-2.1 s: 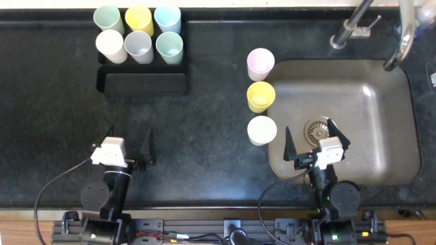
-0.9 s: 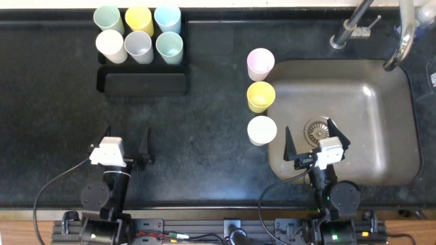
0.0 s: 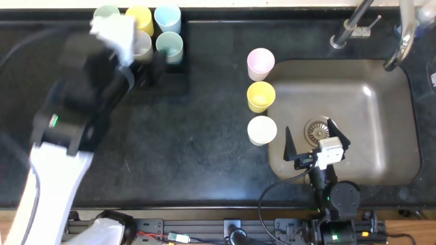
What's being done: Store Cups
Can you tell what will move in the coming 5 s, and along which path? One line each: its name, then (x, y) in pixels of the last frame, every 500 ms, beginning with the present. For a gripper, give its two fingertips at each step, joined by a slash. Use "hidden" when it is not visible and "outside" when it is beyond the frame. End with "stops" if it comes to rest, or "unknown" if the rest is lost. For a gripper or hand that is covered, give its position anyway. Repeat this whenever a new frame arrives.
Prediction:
pink cup: (260, 64) (260, 64) (260, 64) (260, 64) (259, 62) (237, 64) (144, 63) (92, 66) (102, 74) (101, 72) (103, 70)
robot's left gripper: (129, 42)/(171, 48) (198, 51)/(236, 50) (224, 53)/(258, 51) (232, 59)/(256, 57) (242, 60)/(247, 60) (241, 54)/(241, 54) (75, 23)/(76, 23) (82, 78)/(82, 78) (84, 78)/(85, 78) (87, 76)/(87, 75) (90, 74)/(90, 74)

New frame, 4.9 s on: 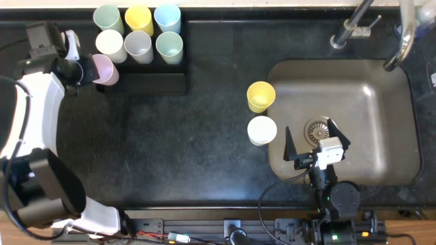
yellow cup: (261, 97) (261, 97) (261, 97) (261, 97) (261, 96) (259, 96) (257, 92) (215, 39) (121, 62) (132, 69) (134, 71)
robot's left gripper: (88, 73)/(88, 73) (90, 73)/(93, 73) (78, 73)/(99, 66) (147, 52)/(182, 50) (219, 91)/(247, 94) (235, 87)/(256, 89) (245, 90)/(246, 90) (186, 42)/(186, 41) (119, 80)/(119, 79) (130, 80)/(130, 79) (129, 81)/(129, 81)

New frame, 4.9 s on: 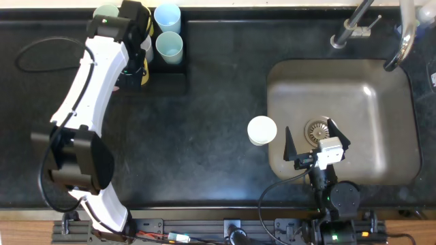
robot's left gripper: (131, 81)/(131, 81) (130, 86)/(131, 85) (132, 91)/(133, 85) (128, 94)/(132, 70) outside outside (80, 5)/(132, 11) (64, 86)/(114, 87) (92, 116)/(133, 117) (113, 124)/(149, 129) (114, 124)/(150, 129)

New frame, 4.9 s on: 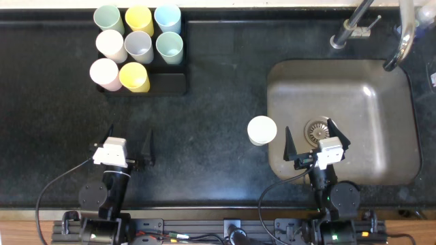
white cup: (262, 131) (262, 131) (262, 131) (262, 131) (262, 131) (262, 131) (262, 131) (262, 130) (261, 118) (253, 90) (211, 68)
robot's right gripper: (290, 128)/(329, 121) (290, 128)/(329, 121) (290, 128)/(329, 120) (290, 128)/(329, 121) (307, 114)/(354, 107) (282, 119)/(319, 113) (271, 134)/(304, 128) (274, 129)/(296, 124) (272, 127)/(276, 126) (268, 107)/(269, 107) (221, 56)/(222, 56)

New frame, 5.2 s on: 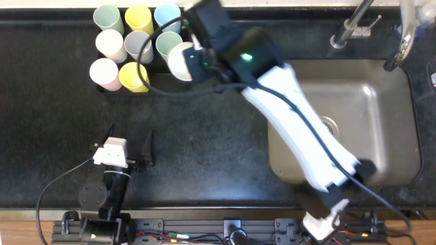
white cup: (185, 62) (177, 71) (173, 74) (170, 76) (171, 77) (172, 77) stops
robot's right gripper: (201, 61)/(201, 61) (193, 70)/(193, 70) (187, 73)/(187, 73) (185, 74)/(185, 74) (186, 77)/(187, 77) (185, 77)/(191, 75) (193, 51)/(213, 41) (296, 57)/(340, 46) (307, 114)/(354, 106) (299, 124)/(339, 120) (296, 125)/(334, 122)

